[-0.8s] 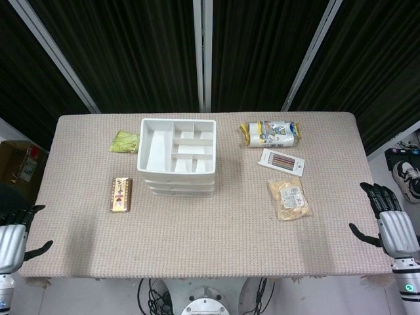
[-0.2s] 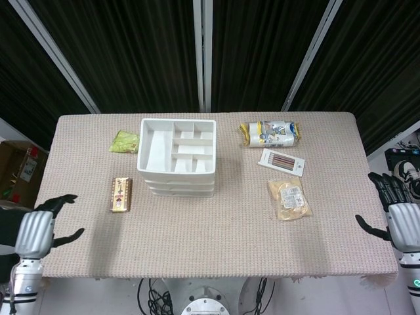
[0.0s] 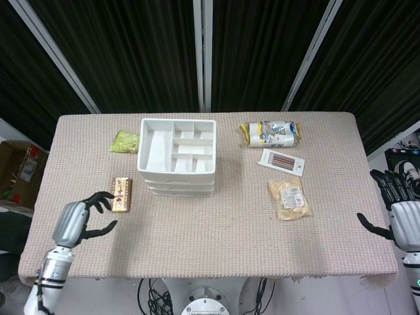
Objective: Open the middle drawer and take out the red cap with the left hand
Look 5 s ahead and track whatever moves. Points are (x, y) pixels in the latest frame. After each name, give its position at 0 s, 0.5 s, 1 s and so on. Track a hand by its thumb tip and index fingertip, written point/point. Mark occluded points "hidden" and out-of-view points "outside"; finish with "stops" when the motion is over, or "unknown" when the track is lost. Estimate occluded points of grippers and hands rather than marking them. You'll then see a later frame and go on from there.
left robot hand: (116, 221)/(114, 197) (168, 211)/(168, 189) (184, 206)/(182, 183) (186, 199)/(186, 181) (186, 196)/(188, 182) (183, 200)/(187, 186) (174, 207)/(178, 190) (164, 205)/(167, 186) (165, 199)/(169, 179) (168, 201)/(172, 185) (168, 216)/(173, 201)
right robot hand: (358, 214)/(371, 171) (357, 216)/(370, 173) (357, 217)/(369, 175) (358, 218)/(370, 177) (359, 219)/(371, 177) (359, 219)/(372, 178) (360, 219)/(374, 177) (364, 218)/(378, 176) stops

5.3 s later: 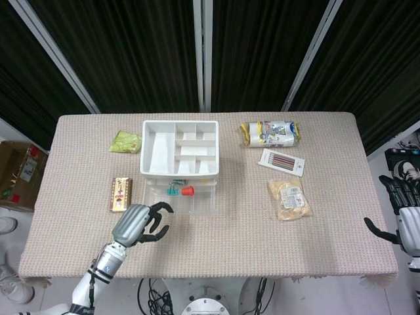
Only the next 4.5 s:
red cap: (188, 191) (186, 189) (186, 189) (186, 191) (186, 189) (186, 188) (186, 187) (195, 199) (219, 234) (223, 236)
left robot hand: (167, 226)/(173, 211) (165, 226)/(173, 201) (163, 206)/(173, 189) (175, 199)/(189, 179) (182, 198)/(196, 179) (183, 195)/(195, 179) (182, 192)/(195, 179) (193, 203)/(204, 194) (218, 237)/(230, 234) (221, 238)/(234, 234)
right robot hand: (365, 219)/(379, 177) (367, 218)/(382, 176) (369, 221)/(384, 178) (370, 222)/(387, 181) (371, 223)/(387, 181) (371, 224)/(387, 182) (370, 225)/(385, 183) (369, 226)/(384, 184) (367, 229)/(382, 187) (367, 230)/(383, 188)

